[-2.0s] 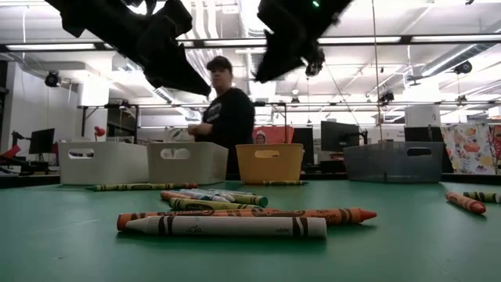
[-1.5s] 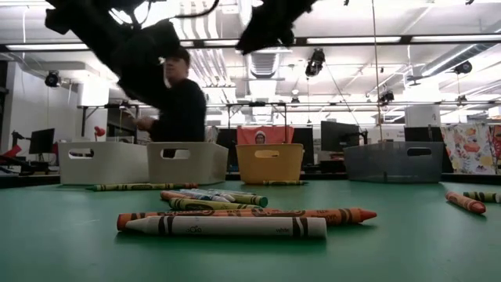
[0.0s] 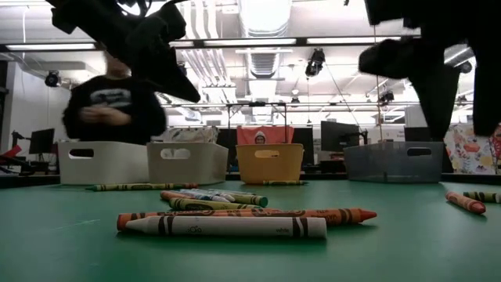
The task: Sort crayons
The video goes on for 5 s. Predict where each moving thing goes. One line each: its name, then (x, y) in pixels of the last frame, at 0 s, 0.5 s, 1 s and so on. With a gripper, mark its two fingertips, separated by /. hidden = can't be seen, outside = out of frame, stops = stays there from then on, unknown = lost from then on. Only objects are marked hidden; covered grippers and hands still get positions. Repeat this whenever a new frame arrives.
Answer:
red-orange crayon: (465, 202) (460, 203) (436, 202) (393, 176) (347, 143) (268, 27) (241, 11) (239, 11) (229, 23) (167, 88) (128, 120)
robot's left gripper: (197, 99)/(197, 98) (197, 97)/(197, 96) (197, 96)/(197, 95) (200, 92)/(200, 92) (215, 46)/(215, 44) (213, 9)/(209, 1) (245, 23)/(239, 8) (245, 27)/(244, 21) (232, 42)/(232, 42) (158, 97)/(158, 97) (120, 131)/(120, 131)
robot's right gripper: (484, 138)/(445, 140) (485, 198)/(442, 192) (454, 212)/(415, 205) (432, 232)/(422, 230) (347, 151)/(346, 151) (265, 18)/(265, 18) (240, 1)/(240, 1) (238, 1)/(238, 2) (240, 14)/(244, 21) (250, 33)/(257, 40) (250, 40)/(258, 47)

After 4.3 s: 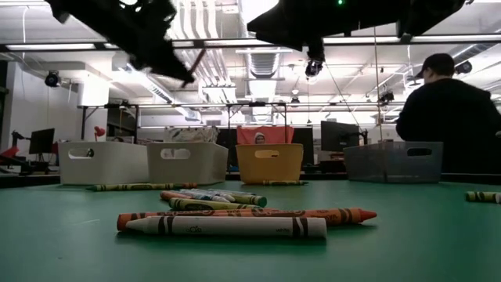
red-orange crayon: (193, 67) (128, 120) hidden hidden hidden hidden hidden hidden hidden hidden hidden
robot's left gripper: (192, 80)/(192, 80) (128, 118)/(128, 118) (115, 139)/(116, 139) (112, 142)/(115, 143) (141, 121)/(144, 122) (180, 85)/(181, 84) stops
robot's right gripper: (249, 31)/(256, 38) (250, 38)/(257, 45) (250, 41)/(258, 47) (251, 43)/(258, 50) (250, 42)/(253, 56) (396, 109)/(397, 115) outside outside outside outside outside

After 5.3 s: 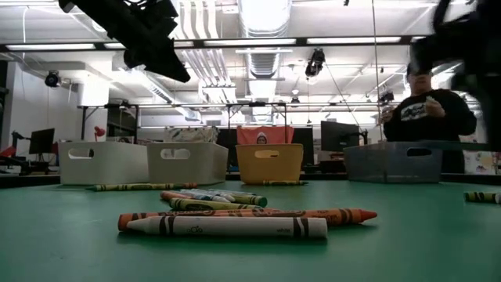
green crayon: (457, 146) (342, 113) (291, 120) (280, 139) hidden hidden hidden hidden hidden hidden hidden
robot's left gripper: (185, 79)/(187, 79) (185, 79)/(187, 78) (185, 79)/(187, 78) (178, 86)/(180, 86) (175, 89)/(177, 89) (162, 101)/(164, 100) (129, 125)/(129, 124) (115, 125)/(115, 124) (113, 140)/(113, 140) (112, 171)/(112, 175) (107, 185)/(108, 190)
robot's right gripper: (498, 149)/(498, 149) (352, 116)/(352, 116) (291, 123)/(291, 123) (292, 161)/(292, 161) (286, 160)/(287, 160) (284, 138)/(285, 139) (274, 87)/(275, 90) (260, 74)/(259, 78) (252, 81)/(252, 84) (254, 92)/(254, 95) (253, 90)/(253, 93)

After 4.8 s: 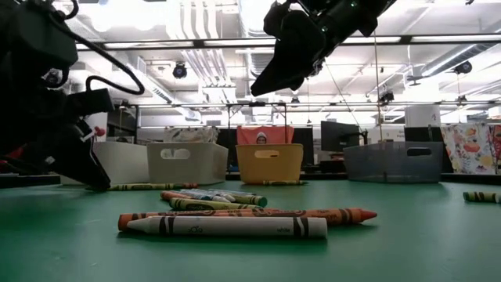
yellow-green crayon: (121, 187) (121, 187) (121, 187) (119, 187) (129, 160) (151, 126) (172, 123) (179, 140) hidden hidden hidden
robot's left gripper: (107, 181)/(107, 186) (105, 189)/(106, 193) (104, 190)/(105, 192) (105, 188)/(105, 189) (108, 164)/(108, 164) (136, 118)/(136, 118) (160, 119)/(160, 119) (177, 135)/(177, 135) (178, 148)/(178, 149) (179, 121)/(180, 121) (152, 108)/(152, 108)

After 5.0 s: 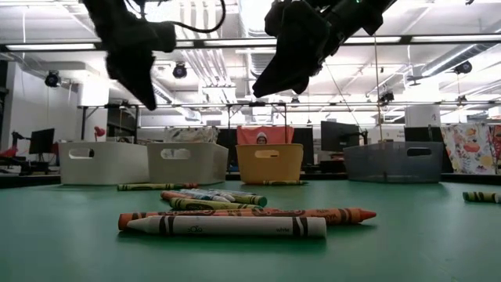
white crayon: hidden hidden hidden hidden hidden (148, 72) (167, 45) (177, 27) (177, 27) (238, 67) (338, 116)
robot's left gripper: (152, 108)/(152, 108) (37, 122)/(38, 122) outside outside outside (87, 134)/(87, 134) outside (177, 6)/(177, 6) outside (179, 4)/outside (179, 6)/outside
robot's right gripper: (255, 90)/(256, 94) (255, 89)/(255, 94) (252, 87)/(253, 91) (248, 83)/(248, 87) (248, 83)/(248, 87) (263, 101)/(263, 104) (199, 75)/(199, 79) (176, 27)/(178, 34) (172, 29)/(173, 31) (218, 80)/(219, 81) (345, 119)/(346, 119)

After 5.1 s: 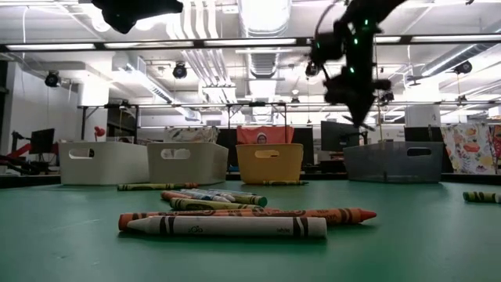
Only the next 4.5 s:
robot's left gripper: (179, 7)/outside (179, 10)/outside (178, 16)/(177, 5) (183, 40)/(186, 31) (165, 119)/(167, 116) (150, 153)/(151, 154) (149, 168)/(149, 173) (144, 182)/(143, 187) (137, 183)/(137, 190) (134, 185)/(134, 191)
robot's right gripper: (359, 126)/(360, 126) (377, 154)/(380, 152) (368, 145)/(372, 143) (333, 113)/(336, 113) (292, 74)/(294, 76) (268, 63)/(270, 65) (268, 80)/(269, 83) stops

